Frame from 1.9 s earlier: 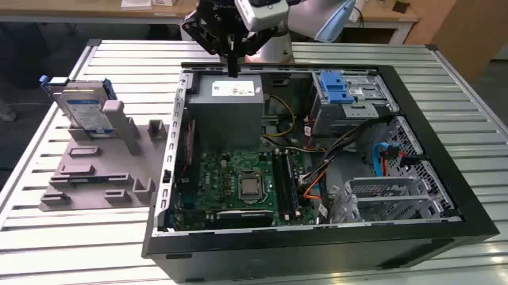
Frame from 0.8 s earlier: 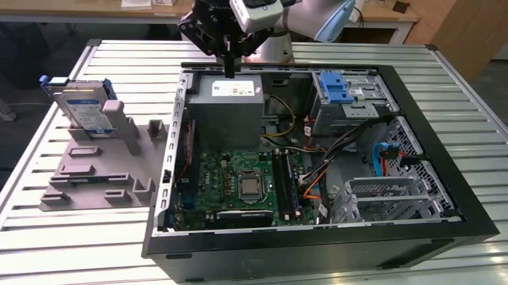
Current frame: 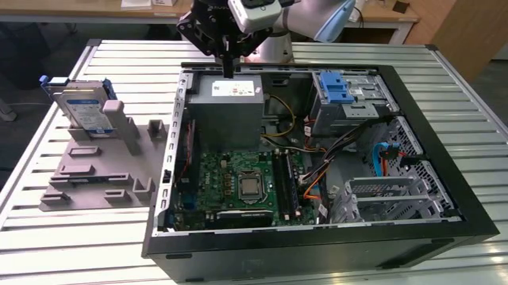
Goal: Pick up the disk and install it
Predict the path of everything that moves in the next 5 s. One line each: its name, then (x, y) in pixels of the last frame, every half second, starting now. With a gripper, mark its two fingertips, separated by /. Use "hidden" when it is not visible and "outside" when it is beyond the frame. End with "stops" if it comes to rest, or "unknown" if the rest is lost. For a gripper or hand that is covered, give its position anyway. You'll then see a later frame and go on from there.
black robot gripper: (225, 77)/(231, 77) (224, 77)/(230, 77) (223, 77)/(229, 77) (222, 78)/(227, 78) (220, 77)/(225, 77) (218, 77)/(223, 77) (215, 76)/(221, 76) (213, 76)/(219, 76) (211, 77)/(217, 77) (210, 78)/(215, 78) (207, 77)/(212, 77)

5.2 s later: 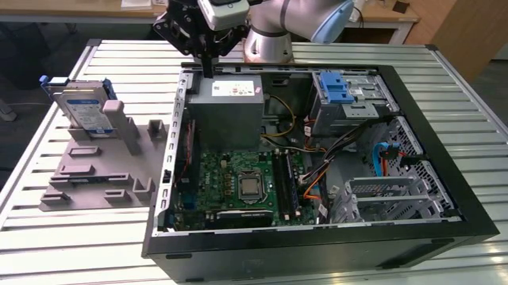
black robot gripper: (206, 77)/(211, 77) (204, 77)/(209, 77) (202, 77)/(207, 77) (200, 76)/(205, 76) (198, 76)/(204, 76) (196, 76)/(202, 76) (194, 76)/(200, 76) (192, 76)/(197, 76) (190, 76)/(195, 76) stops

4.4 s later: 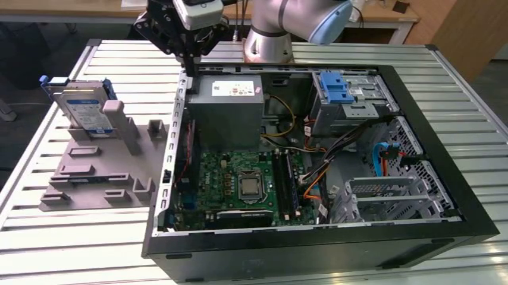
black robot gripper: (188, 75)/(194, 75) (186, 75)/(192, 75) (184, 74)/(190, 74) (183, 74)/(188, 74) (181, 73)/(186, 73) (179, 73)/(185, 73) (177, 73)/(183, 73) (176, 73)/(181, 73) (174, 73)/(179, 73) (171, 72)/(177, 72) (169, 72)/(175, 72)

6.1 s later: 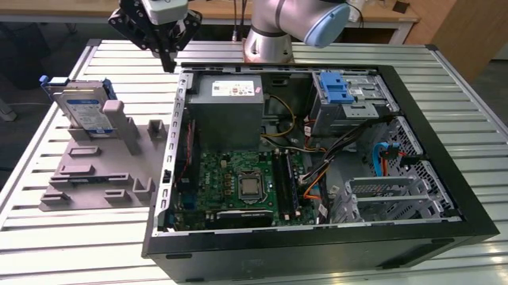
black robot gripper: (166, 71)/(171, 71) (165, 71)/(170, 71) (162, 71)/(168, 71) (160, 70)/(166, 70) (158, 70)/(164, 70) (156, 69)/(161, 69) (153, 69)/(159, 69) (151, 68)/(156, 68) (148, 68)/(154, 68) (146, 67)/(151, 67) (143, 67)/(149, 67)

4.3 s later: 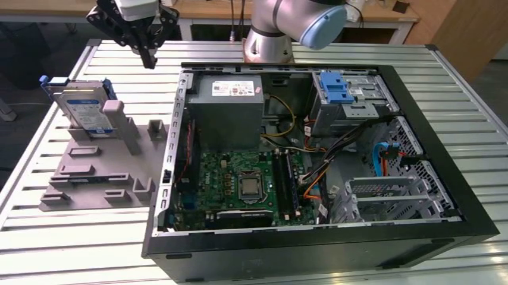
black robot gripper: (147, 67)/(152, 67) (144, 67)/(150, 67) (142, 67)/(148, 67) (141, 66)/(147, 66) (141, 66)/(146, 66) (139, 66)/(145, 66) (137, 66)/(143, 66) (135, 66)/(141, 66) (132, 67)/(138, 67) (129, 68)/(135, 68) (126, 69)/(131, 69)

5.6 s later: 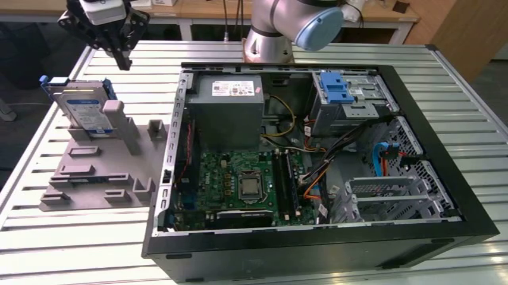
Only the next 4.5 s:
black robot gripper: (122, 69)/(128, 69) (117, 68)/(122, 68) (112, 68)/(117, 68) (107, 69)/(112, 69) (105, 69)/(111, 69) (104, 69)/(110, 69) (103, 69)/(109, 69) (100, 70)/(105, 70) (96, 71)/(102, 71) (92, 72)/(98, 72)

